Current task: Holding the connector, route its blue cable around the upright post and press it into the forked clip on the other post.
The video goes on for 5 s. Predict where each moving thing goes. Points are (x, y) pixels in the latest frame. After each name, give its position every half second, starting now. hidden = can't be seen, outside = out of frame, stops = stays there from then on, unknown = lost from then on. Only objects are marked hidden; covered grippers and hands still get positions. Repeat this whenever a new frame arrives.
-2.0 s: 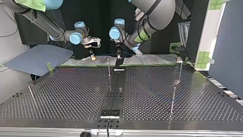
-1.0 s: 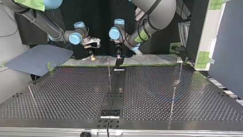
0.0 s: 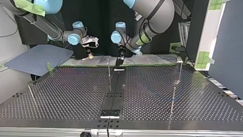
robot's left gripper: (123, 59) (123, 58) (120, 62) (122, 60) (122, 59) (123, 58) (119, 56) (120, 54) stops
robot's right gripper: (91, 55) (92, 52) (90, 57) (90, 58) (91, 56) (86, 54) (91, 52) (95, 50) (97, 50) (93, 50) (91, 53)

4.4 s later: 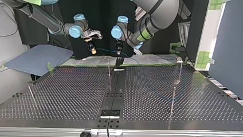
robot's left gripper: (119, 53) (118, 54) (118, 55) (118, 56) (120, 57) (120, 54) (118, 52) (113, 56) (115, 56) stops
robot's right gripper: (93, 51) (91, 52) (91, 56) (92, 56) (94, 55) (94, 54) (95, 54) stops

